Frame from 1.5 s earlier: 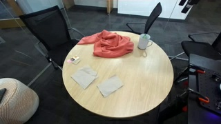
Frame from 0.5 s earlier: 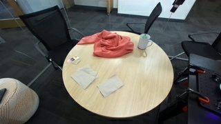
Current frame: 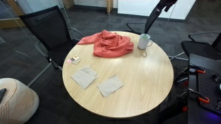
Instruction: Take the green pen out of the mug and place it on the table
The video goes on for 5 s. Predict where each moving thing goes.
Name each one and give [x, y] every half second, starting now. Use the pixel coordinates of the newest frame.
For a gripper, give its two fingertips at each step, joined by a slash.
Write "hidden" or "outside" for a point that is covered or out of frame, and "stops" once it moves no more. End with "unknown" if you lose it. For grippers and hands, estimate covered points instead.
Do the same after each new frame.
gripper: [165, 11]/[157, 14] [162, 17]/[151, 20] [161, 17]/[150, 20] [160, 23]/[149, 24] [158, 27]/[147, 27] [158, 27]/[147, 27] [158, 29]/[147, 29] [155, 30]/[145, 30] [150, 33]/[144, 33] [147, 34]/[143, 34] [146, 35]/[142, 35]

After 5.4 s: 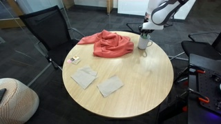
green pen: [144, 40] [144, 40] [143, 40] [143, 41] [143, 41] [143, 40] [146, 37] [150, 31] [149, 32] [145, 42] [141, 56]
gripper: [146, 35]/[142, 35] [146, 36]/[142, 36] [146, 37]/[142, 37] [145, 37]/[141, 37] [144, 37]/[143, 37] [144, 36]/[143, 37] [147, 32]/[146, 32] [152, 24]/[150, 25] [151, 22]/[150, 22] [145, 34]/[144, 34] [139, 49]/[138, 50]

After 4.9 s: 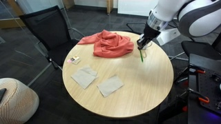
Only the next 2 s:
green pen: [141, 55] [140, 61] [139, 66] [136, 70] [133, 72]
gripper: [140, 48]/[139, 49] [136, 55]/[135, 56] [136, 60]/[135, 61] [132, 65]/[132, 66] [131, 64]/[129, 68]

